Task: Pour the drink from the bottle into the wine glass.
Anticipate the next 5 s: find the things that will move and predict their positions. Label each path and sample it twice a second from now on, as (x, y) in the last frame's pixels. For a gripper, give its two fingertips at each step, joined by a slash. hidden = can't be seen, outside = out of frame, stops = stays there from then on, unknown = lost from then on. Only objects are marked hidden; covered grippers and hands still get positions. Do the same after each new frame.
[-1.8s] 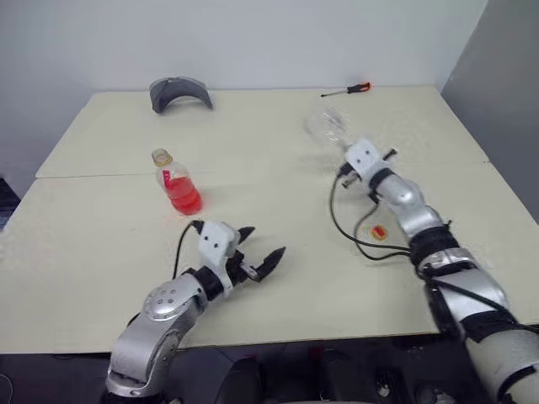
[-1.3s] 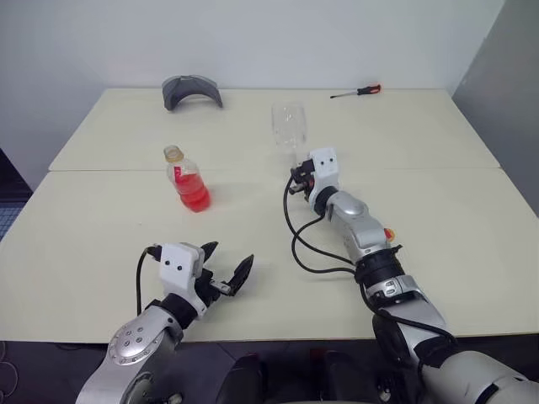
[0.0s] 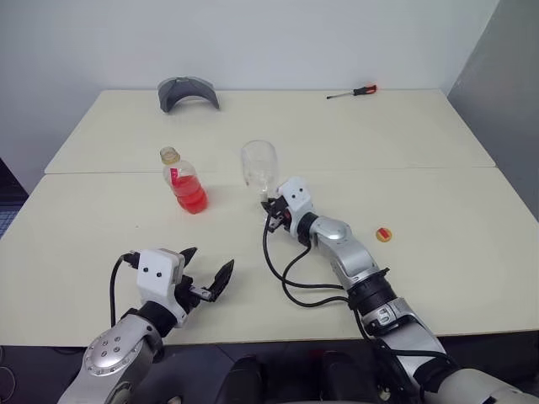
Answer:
left gripper: (197, 247)/(234, 259) (177, 246)/(213, 259) (157, 244)/(192, 258) (147, 232)/(180, 248) (164, 202)/(195, 222) (164, 196)/(197, 211) (167, 191)/(201, 202) (174, 183)/(209, 192) (180, 175)/(216, 183) (187, 175)/(210, 180) (186, 172)/(209, 178)
right gripper: (261, 203)/(269, 199) (273, 217)/(283, 201) (284, 230)/(298, 203) (292, 242)/(309, 205) (290, 242)/(306, 205) (289, 240)/(306, 202) (289, 237)/(307, 200) (289, 234)/(307, 198) (289, 231)/(308, 196) (289, 231)/(308, 195) (286, 223)/(306, 187)

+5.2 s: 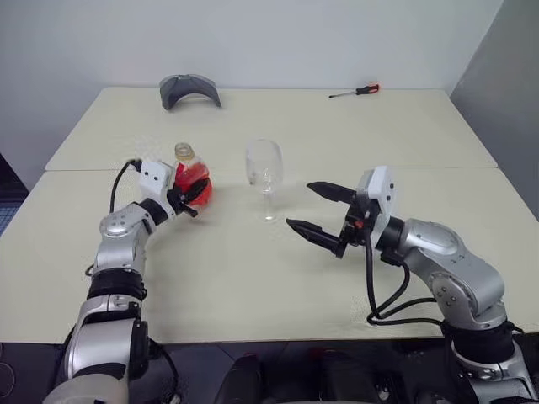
plastic bottle of red drink: (192, 176) (210, 150) (220, 136) (219, 122) (218, 117) (219, 114) (221, 114) (222, 110) stops
left gripper: (185, 171)/(209, 178) (205, 146)/(227, 157) (214, 131)/(232, 146) (214, 117)/(228, 134) (214, 107)/(223, 128) (218, 99)/(221, 124) (225, 98)/(220, 123) (229, 96)/(218, 120) (228, 93)/(217, 117) (228, 91)/(216, 115) (227, 88)/(216, 113)
right gripper: (286, 220)/(306, 184) (284, 189)/(308, 160) (279, 173)/(305, 145) (274, 171)/(300, 142) (272, 171)/(298, 141) stops

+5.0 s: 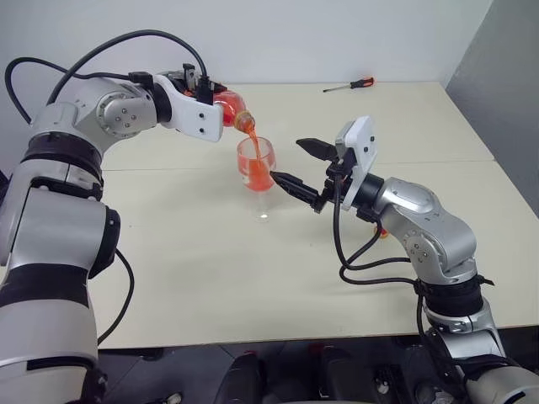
plastic bottle of red drink: (222, 106) (222, 105) (222, 103) (222, 98) (218, 79) (185, 75) (142, 119) (144, 164) (157, 184) (163, 187) (161, 187)
left gripper: (227, 88)/(216, 113) (227, 87)/(216, 112) (227, 85)/(216, 110) (226, 79)/(217, 105) (216, 68)/(219, 91) (176, 74)/(197, 88) (134, 117)/(161, 122) (135, 160)/(162, 164) (147, 178)/(173, 181) (147, 175)/(190, 182) (140, 198)/(179, 198)
right gripper: (269, 172)/(296, 141) (270, 172)/(296, 142) (270, 171)/(296, 141) (271, 171)/(296, 140) (271, 173)/(296, 142) (274, 196)/(296, 160) (280, 221)/(299, 183) (282, 217)/(303, 181) (283, 211)/(306, 177) (282, 206)/(306, 170) (291, 216)/(314, 182)

